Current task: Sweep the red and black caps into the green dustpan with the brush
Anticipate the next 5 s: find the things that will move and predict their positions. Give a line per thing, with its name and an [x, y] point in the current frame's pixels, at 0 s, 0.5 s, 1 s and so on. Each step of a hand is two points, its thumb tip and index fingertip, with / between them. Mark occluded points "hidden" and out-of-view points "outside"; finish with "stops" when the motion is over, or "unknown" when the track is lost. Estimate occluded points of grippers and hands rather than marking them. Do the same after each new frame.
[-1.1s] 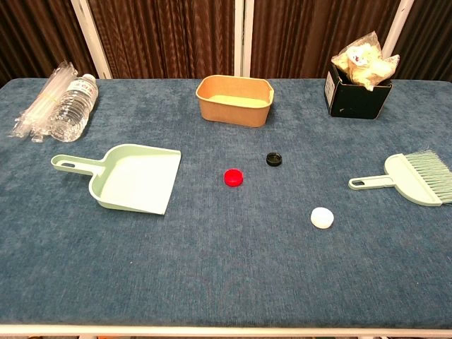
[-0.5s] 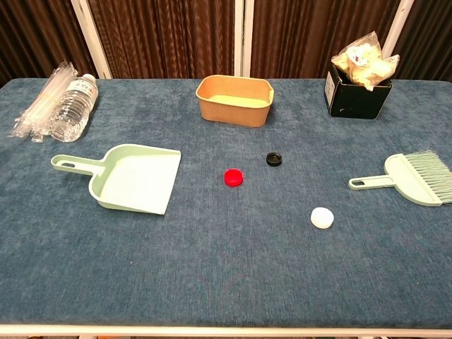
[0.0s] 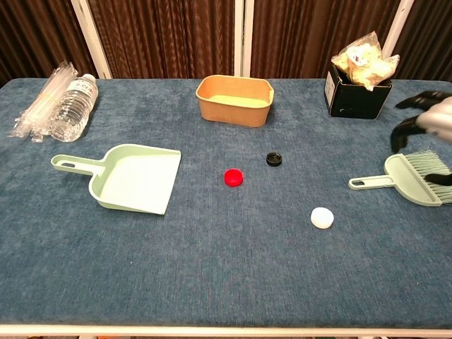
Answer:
green dustpan: [131, 177] [131, 177] [131, 177] [131, 177] [131, 177] [131, 177] [131, 177] [131, 176] [132, 174] [143, 177] [160, 180]
green hand brush: [415, 179] [415, 179] [415, 179] [414, 179] [420, 146] [432, 90] [432, 88] [427, 99] [420, 112] [347, 141] [282, 163]
left robot hand: outside outside outside outside outside [44, 156]/[71, 117] [74, 177]/[94, 150] [77, 180]/[92, 160] [81, 175]/[91, 160] [93, 174]/[102, 160] [109, 177]/[119, 162]
right robot hand: [426, 178]/[395, 151] [395, 186]/[373, 168] [386, 189]/[368, 174] [384, 189]/[367, 173] [390, 151]/[374, 133] [405, 90]/[392, 71] [410, 89]/[399, 69] [405, 99]/[395, 79] [396, 108]/[385, 89] [321, 131]/[309, 114] [257, 156]/[245, 138]

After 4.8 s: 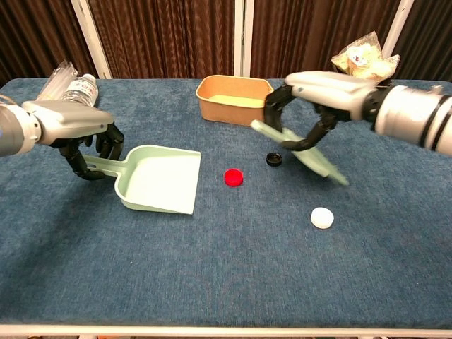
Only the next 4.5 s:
green dustpan: [153, 178] [168, 184] [177, 186] [181, 189] [186, 190] [208, 193] [222, 197] stops
green hand brush: [304, 153] [255, 170] [234, 161] [349, 183] [297, 194] [249, 181] [220, 165] [268, 141] [335, 168] [375, 184]
red bottle cap: [233, 177] [230, 180] [218, 194] [222, 198] [227, 199] [245, 202] [229, 202] [227, 197] stops
black bottle cap: [274, 159] hidden [218, 181] [223, 184] [231, 186] hidden hidden [236, 186] stops
white bottle cap: [322, 218] [322, 218] [322, 218] [322, 218] [307, 219] [261, 215] [237, 220] [226, 220] [224, 222] [223, 224]
left robot hand: [103, 175]/[113, 160] [117, 179]/[127, 165] [125, 179]/[135, 165] [131, 182]/[141, 167] [137, 181]/[148, 167] [155, 184]/[165, 168] [170, 186]/[179, 171] [171, 173]/[183, 163] [136, 136]/[155, 110] [115, 114]/[138, 78]
right robot hand: [282, 145]/[270, 127] [229, 164]/[216, 146] [211, 150]/[198, 131] [328, 166]/[320, 148] [272, 179]/[266, 161] [225, 165]/[220, 145] [199, 145]/[196, 126] [249, 121]/[244, 100] [317, 150]/[308, 130] [359, 167]/[347, 148]

